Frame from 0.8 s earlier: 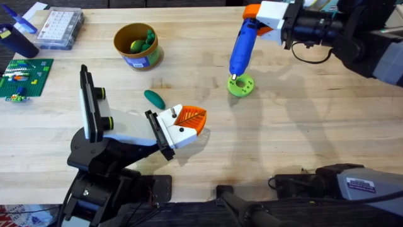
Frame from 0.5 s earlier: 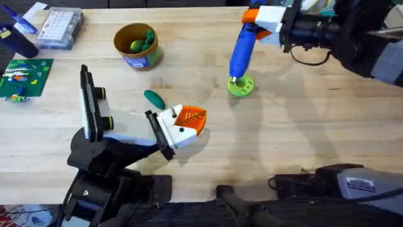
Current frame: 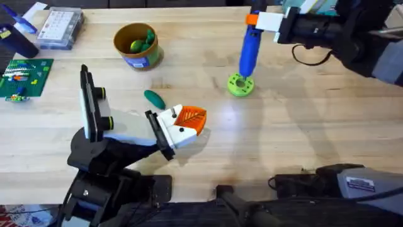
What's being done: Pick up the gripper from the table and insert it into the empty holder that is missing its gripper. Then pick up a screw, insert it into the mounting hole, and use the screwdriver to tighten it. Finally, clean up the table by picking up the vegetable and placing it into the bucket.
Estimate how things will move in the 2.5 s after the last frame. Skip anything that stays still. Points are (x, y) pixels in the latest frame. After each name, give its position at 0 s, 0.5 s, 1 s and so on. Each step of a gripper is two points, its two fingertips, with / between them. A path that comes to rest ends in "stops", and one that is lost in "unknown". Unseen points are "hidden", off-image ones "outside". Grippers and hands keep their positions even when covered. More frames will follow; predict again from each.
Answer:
blue electric screwdriver: (252, 40) (293, 55) (288, 64) (283, 72) stops
right gripper: (246, 20)/(251, 30) (280, 51)/(288, 49) (274, 63)/(282, 57) (269, 76)/(276, 65) (267, 65)/(271, 55) (265, 59)/(268, 49)

